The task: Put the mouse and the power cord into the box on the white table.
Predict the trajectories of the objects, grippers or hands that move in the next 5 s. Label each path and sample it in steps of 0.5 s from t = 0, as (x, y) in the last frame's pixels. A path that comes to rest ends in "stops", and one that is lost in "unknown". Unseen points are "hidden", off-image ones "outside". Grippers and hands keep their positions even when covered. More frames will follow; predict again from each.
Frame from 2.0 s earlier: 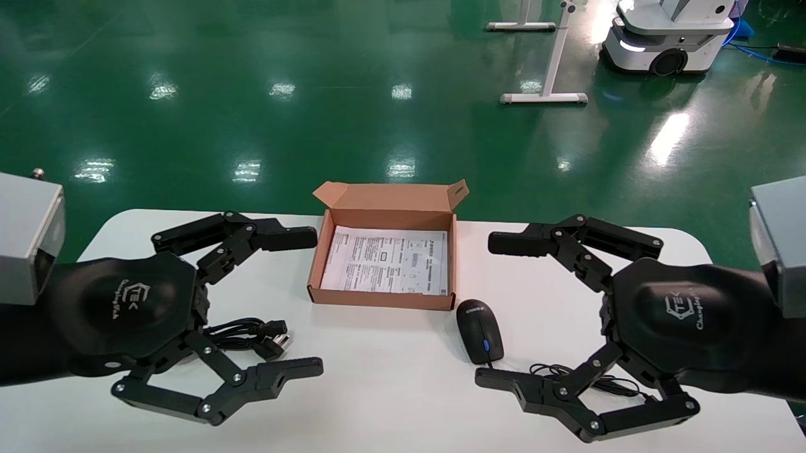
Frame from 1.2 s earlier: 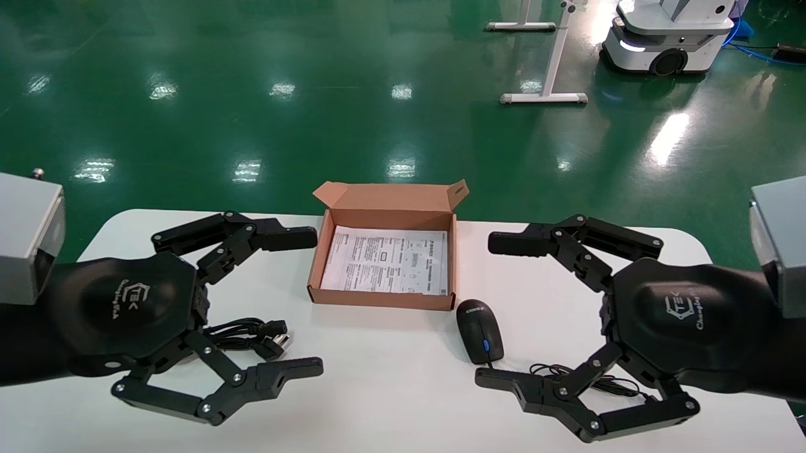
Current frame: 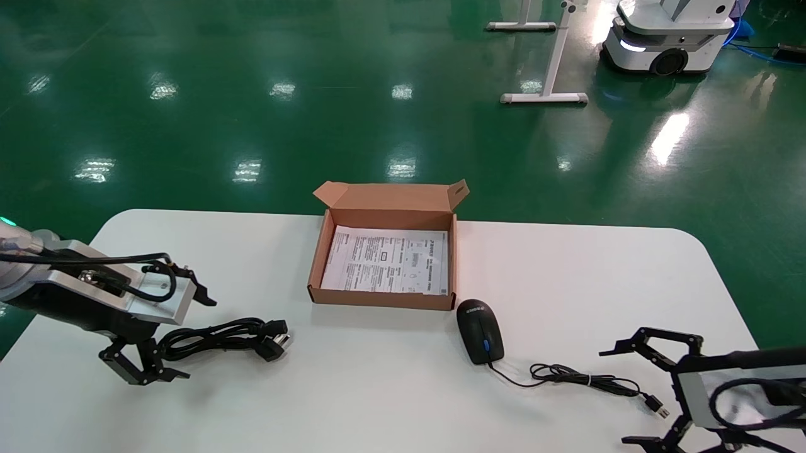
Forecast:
black wired mouse: (480, 332) (480, 332) (480, 332) (480, 332) (478, 331) (476, 330) (482, 276) (370, 204) (393, 234) (393, 247) (383, 244)
bundled black power cord: (227, 338) (227, 338) (227, 338) (227, 338) (227, 341) (227, 349) (227, 187) (290, 23) (281, 48) (278, 93) (297, 153)
robot's left gripper: (193, 333) (200, 333) (203, 336) (204, 340) (208, 339) (212, 338) (210, 177) (254, 32) (244, 50) (252, 69) (285, 169)
robot's right gripper: (620, 387) (589, 366) (574, 360) (572, 360) (568, 361) (566, 361) (551, 210) (431, 144) (395, 183) (375, 218) (376, 218)

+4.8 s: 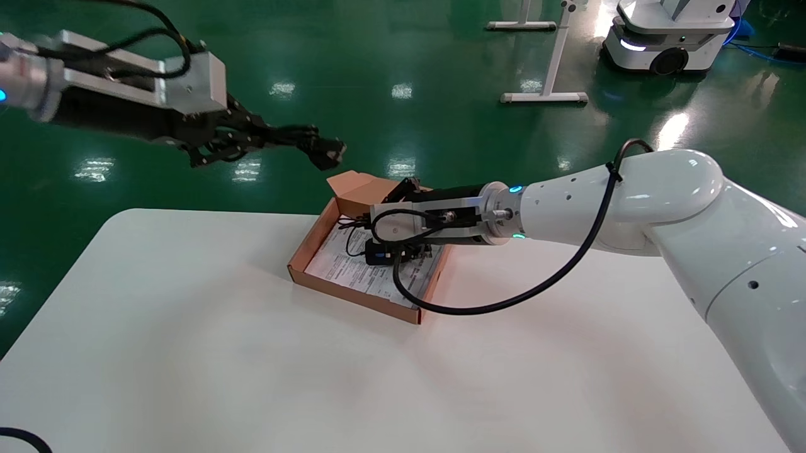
bundled black power cord: (282, 140) (320, 172) (339, 204) (359, 236) (370, 257) stops
robot's left gripper: (264, 138) (307, 166) (356, 221) (361, 236) (378, 236) (372, 228) (337, 228) (287, 272) (268, 306) (271, 298) (272, 296)
robot's right gripper: (375, 218) (423, 179) (493, 186) (504, 186) (485, 192) (482, 197) (497, 214) (521, 272) (530, 311) (528, 301) (528, 299)

